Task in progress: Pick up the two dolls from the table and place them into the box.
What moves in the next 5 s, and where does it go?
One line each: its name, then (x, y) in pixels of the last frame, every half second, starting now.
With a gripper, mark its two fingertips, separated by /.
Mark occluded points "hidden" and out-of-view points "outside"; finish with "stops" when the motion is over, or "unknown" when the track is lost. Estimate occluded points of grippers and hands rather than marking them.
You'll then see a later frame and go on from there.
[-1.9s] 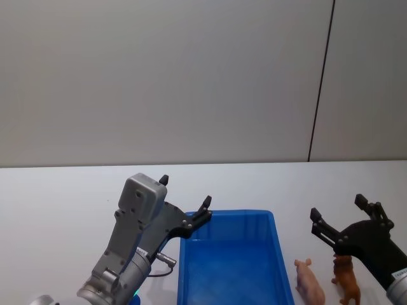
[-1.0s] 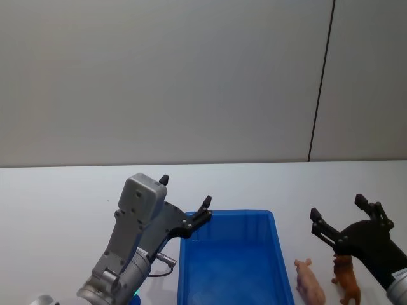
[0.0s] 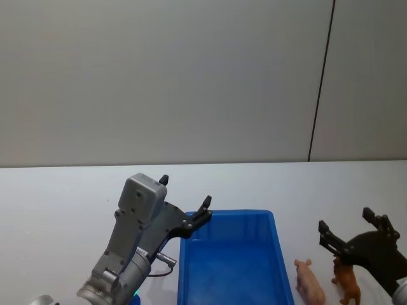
brown toy lion: (347, 278) (347, 278) (347, 278) (348, 276) (351, 275) (350, 262) (320, 244) (283, 225) (258, 233) (251, 265) (251, 273)
robot's right gripper: (322, 226)/(363, 213) (336, 250)/(377, 237) (345, 273)/(386, 259) (344, 288)/(383, 273) (350, 292)/(372, 284) (353, 281)/(365, 277) (333, 251)/(345, 245) (289, 240)/(299, 234) (261, 241)/(271, 234) (250, 244)/(274, 228) (264, 238)/(298, 218)

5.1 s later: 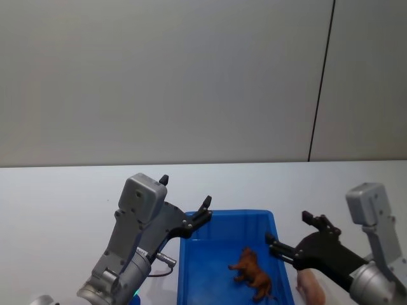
pink toy pig: (310, 284) (310, 284) (310, 284) (310, 284) (310, 283) (310, 279) (310, 272) (309, 265) (306, 250) (296, 232) (268, 237)
robot's right gripper: (270, 237)/(305, 217) (308, 247)/(346, 228) (323, 271)/(362, 252) (315, 301)/(351, 280) outside/(341, 294) (316, 296)/(334, 286) (327, 282)/(329, 280) (327, 274)/(328, 273) (326, 259)/(327, 258) (319, 240)/(321, 240) (291, 236)/(292, 235)

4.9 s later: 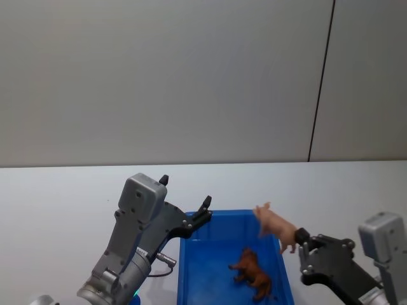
pink toy pig: (277, 227) (233, 278) (229, 289) (227, 294) stops
small blue toy: (127, 301) (127, 301) (127, 301) (127, 301) (127, 301) (127, 301) (127, 301) (127, 301) (126, 301) (119, 296) (119, 278)
robot's left gripper: (165, 177)/(206, 197) (165, 177)/(206, 197) (165, 177)/(206, 197) (165, 177)/(206, 197) (163, 178)/(204, 199) (143, 192)/(184, 210) (115, 222)/(157, 237) (101, 253)/(142, 265) (100, 272)/(137, 282) (109, 285)/(127, 290) (114, 274)/(125, 276)
robot's right gripper: (298, 235)/(300, 235) (267, 238)/(279, 231) (273, 240)/(302, 223) (310, 241)/(353, 224) (328, 242)/(373, 226) (334, 242)/(379, 227) stops

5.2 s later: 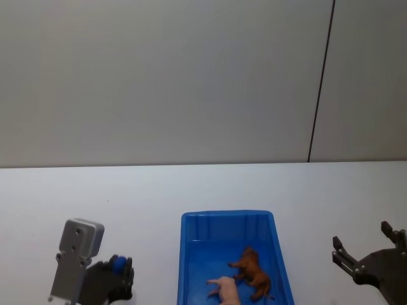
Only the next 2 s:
small blue toy: (119, 271) (141, 242) (178, 229) (206, 249) hidden
robot's left gripper: (115, 259)/(125, 261) (135, 228)/(143, 230) (178, 214)/(185, 217) (209, 204)/(228, 214) (212, 197)/(248, 219)

